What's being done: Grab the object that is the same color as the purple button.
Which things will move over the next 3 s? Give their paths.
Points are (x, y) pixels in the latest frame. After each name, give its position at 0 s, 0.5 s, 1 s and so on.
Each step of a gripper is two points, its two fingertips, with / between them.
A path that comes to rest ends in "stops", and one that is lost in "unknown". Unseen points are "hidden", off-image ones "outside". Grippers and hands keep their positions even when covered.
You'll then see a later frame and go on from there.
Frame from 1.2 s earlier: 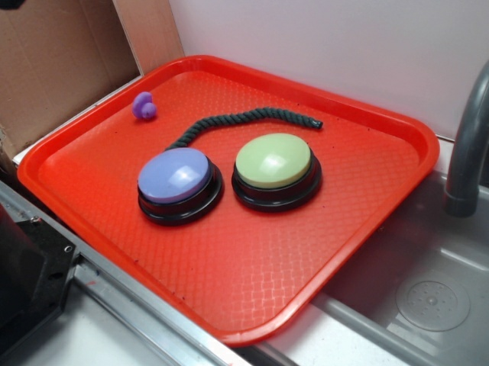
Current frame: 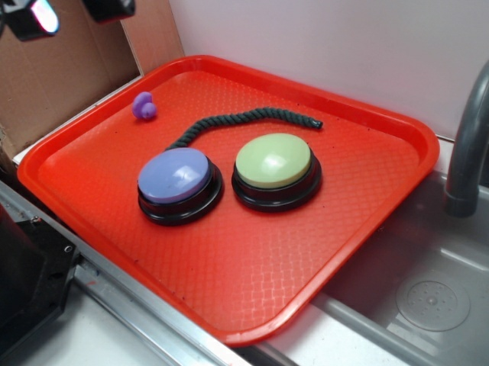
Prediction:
purple rubber duck: (144, 106) (144, 106) (144, 106) (144, 106) (146, 107) (150, 64) (140, 11)
robot's right gripper: (53, 34)/(114, 18) (104, 62)/(157, 40) (124, 101)/(169, 81) (119, 116)/(159, 97) (128, 115)/(158, 102) (136, 78)/(168, 70) (142, 21)/(177, 13)

